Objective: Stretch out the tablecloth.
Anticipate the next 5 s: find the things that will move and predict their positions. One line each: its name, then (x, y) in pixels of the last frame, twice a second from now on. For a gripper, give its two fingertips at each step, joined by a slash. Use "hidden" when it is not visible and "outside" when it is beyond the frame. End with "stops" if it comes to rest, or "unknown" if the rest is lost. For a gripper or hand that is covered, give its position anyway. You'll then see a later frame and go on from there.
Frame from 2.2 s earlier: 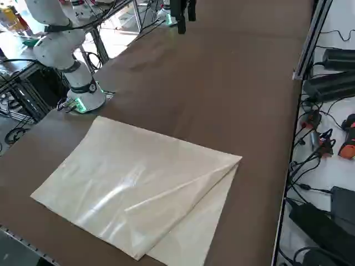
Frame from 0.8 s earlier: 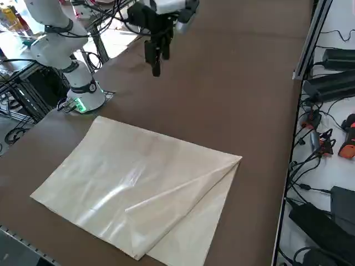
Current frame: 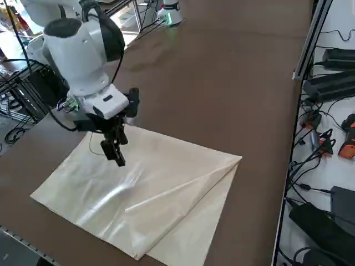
gripper: (122, 165)/(125, 144) (136, 198)/(131, 179) (151, 201)/(141, 186) (143, 208)/(132, 193) (138, 216)/(128, 201) (146, 216)/(133, 203) (147, 215)/(135, 205) (145, 215)/(139, 210) (143, 212)/(143, 212) (153, 204)/(152, 203) (166, 186)/(166, 185)

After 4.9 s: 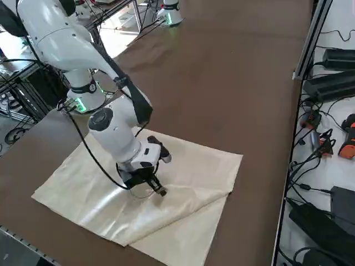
cream glossy tablecloth: (145, 188) (146, 187) (148, 185) (149, 182) (151, 179) (153, 177) (154, 175) (155, 174) (156, 172) stops
gripper: (162, 191)/(162, 191) (180, 162)/(180, 162) (193, 135)/(193, 134) (204, 117)/(204, 117) (212, 108)/(212, 108) (219, 104)/(219, 104) (224, 104)/(224, 104) (229, 101)/(229, 101) (238, 91)/(238, 90) (241, 85)/(241, 84) (246, 86)/(246, 85)

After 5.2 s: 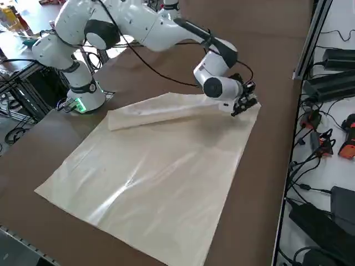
cream glossy tablecloth: (156, 169) (156, 169) (157, 169) (157, 168) (157, 168) (157, 167) (158, 166) (158, 165) (158, 164) stops
gripper: (248, 93)/(248, 92) (251, 95)/(252, 95) (255, 97)/(256, 97) (256, 100)/(257, 100) (256, 100)/(256, 100) (255, 99)/(256, 99) (255, 92)/(255, 92) (254, 87)/(255, 87) (254, 89)/(255, 89) (257, 89)/(258, 89) (257, 89)/(258, 89)

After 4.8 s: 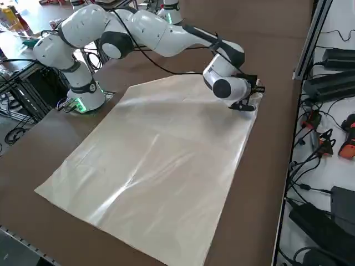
gripper: (257, 89)/(258, 89) (257, 89)/(258, 89) (252, 88)/(266, 88) (256, 87)/(275, 83) (250, 87)/(265, 73) (230, 87)/(239, 71) (218, 81)/(222, 67) (211, 77)/(210, 66) (201, 67)/(195, 59) (188, 68)/(180, 64) (183, 75)/(174, 70)

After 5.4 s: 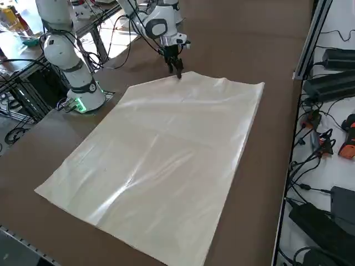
cream glossy tablecloth: (159, 161) (159, 161) (159, 161) (159, 162) (159, 163) (159, 165) stops
gripper: (180, 78)/(172, 73) (179, 82)/(171, 76) (177, 82)/(174, 80) (178, 82)/(177, 81) (183, 84)/(183, 83) (191, 91)/(190, 91) (198, 103)/(197, 101) (203, 110)/(201, 105) (197, 97)/(195, 88) (180, 80)/(182, 73) (168, 85)/(175, 79)

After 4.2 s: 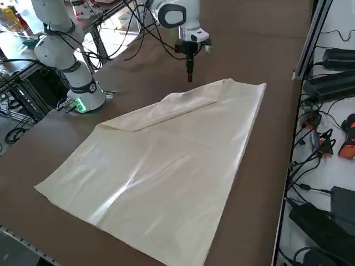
gripper: (190, 82)/(190, 74) (172, 82)/(177, 76) (167, 88)/(174, 83) (169, 98)/(175, 92) (169, 100)/(176, 93) (170, 100)/(175, 94) (171, 100)/(174, 97) (172, 100)/(173, 99) (172, 100)/(173, 99) (176, 92)/(177, 92) (175, 79)/(176, 79)

